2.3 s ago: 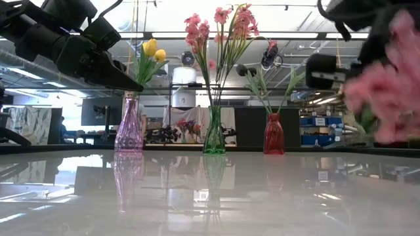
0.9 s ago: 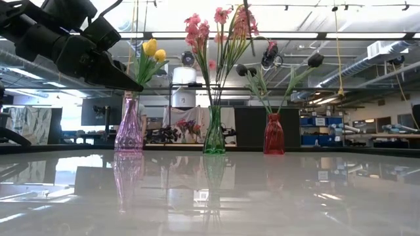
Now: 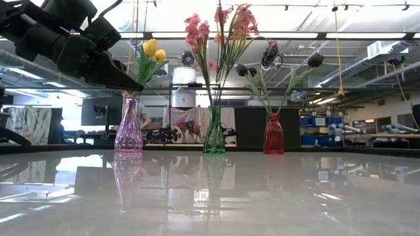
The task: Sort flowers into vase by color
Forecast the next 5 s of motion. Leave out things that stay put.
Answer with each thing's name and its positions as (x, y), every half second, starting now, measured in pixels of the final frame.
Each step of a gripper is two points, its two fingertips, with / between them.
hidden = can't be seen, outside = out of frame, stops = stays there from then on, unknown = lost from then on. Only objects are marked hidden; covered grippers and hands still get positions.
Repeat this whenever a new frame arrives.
pink flower bunch: (220, 8) (203, 13) (206, 12) (206, 15) (206, 20) (207, 26) (207, 30) stops
robot's right gripper: outside outside outside outside outside (211, 8)/(211, 9) (209, 13)/(210, 13) (207, 20)/(208, 20) (208, 19)/(209, 19) (210, 16)/(211, 16) (211, 10)/(212, 10)

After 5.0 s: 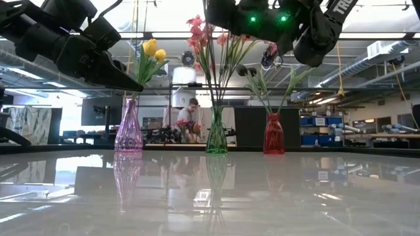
pink flower bunch: (208, 33) (207, 34) (207, 35) (205, 38) (205, 41) (207, 44) (210, 46) (213, 49) (215, 50) stops
green glass vase: (217, 132) (217, 132) (217, 132) (217, 132) (217, 132) (220, 132) (223, 132) (227, 133) (230, 133) (231, 133) (234, 133)
pink flower bunch: (223, 60) (223, 60) (223, 60) (223, 60) (223, 60) (226, 60) (230, 60) (233, 61) (236, 62) (238, 62) (241, 62)
robot's right gripper: (211, 10)/(212, 10) (212, 7)/(212, 7) (209, 13)/(210, 13) (207, 17)/(208, 17) (206, 25)/(207, 25) (206, 31)/(207, 31) (208, 33)/(208, 33) (213, 34)/(213, 34) (215, 35)/(216, 35) stops

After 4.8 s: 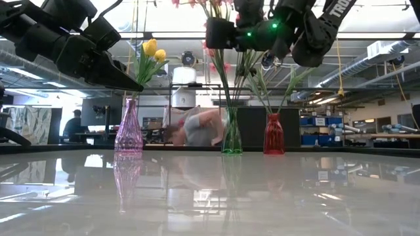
pink flower bunch: (218, 50) (220, 52) (222, 52) (223, 52) (224, 52) (224, 52) (224, 51) (225, 51) (226, 50) (228, 51) (228, 54)
green glass vase: (232, 133) (236, 133) (240, 133) stops
pink flower bunch: (239, 62) (243, 62) (247, 62) stops
robot's right gripper: (218, 35)/(219, 36) (220, 40)/(222, 40) (221, 40)/(222, 40) (223, 39)/(226, 39) (224, 34)/(228, 33) (224, 31)/(228, 31) (222, 29)/(227, 28) (223, 25)/(230, 24) (228, 25)/(229, 25) (230, 27)/(230, 27) (228, 32)/(229, 32)

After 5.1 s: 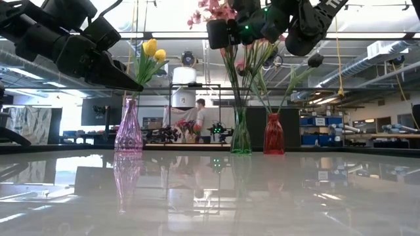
pink flower bunch: (228, 55) (230, 58) (233, 60) (235, 62) (237, 64) (239, 63) (240, 60) (242, 58) stops
green glass vase: (241, 133) (243, 133) (245, 133) (248, 133) (251, 133) (252, 133) stops
pink flower bunch: (251, 62) (252, 62) (254, 62) (256, 62) (258, 62) (260, 61) (263, 58) (267, 54) (267, 52) (268, 49) (270, 48)
robot's right gripper: (228, 33)/(229, 33) (228, 39)/(229, 39) (230, 41)/(230, 41) (236, 48)/(236, 48) (234, 48)/(238, 47) (234, 40)/(242, 38) (232, 32)/(246, 28) (230, 26)/(250, 22) (228, 19)/(250, 15) (226, 4)/(248, 3) (229, 5)/(252, 5)

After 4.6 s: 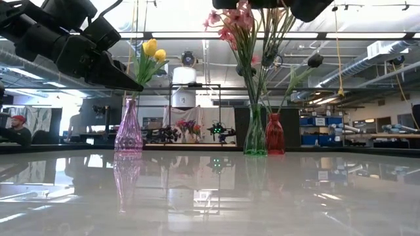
robot's right gripper: (226, 4)/(249, 3) (228, 3)/(251, 3) (230, 2)/(252, 3) (234, 1)/(255, 4) (226, 8)/(246, 2) (227, 13)/(247, 5) (224, 2)/(246, 5) outside/(250, 10) outside/(245, 4) outside outside

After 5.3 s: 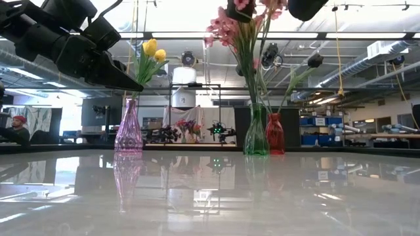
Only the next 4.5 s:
pink flower bunch: (259, 50) (265, 50) (271, 51) (270, 50) (270, 50) (269, 48) (268, 46) stops

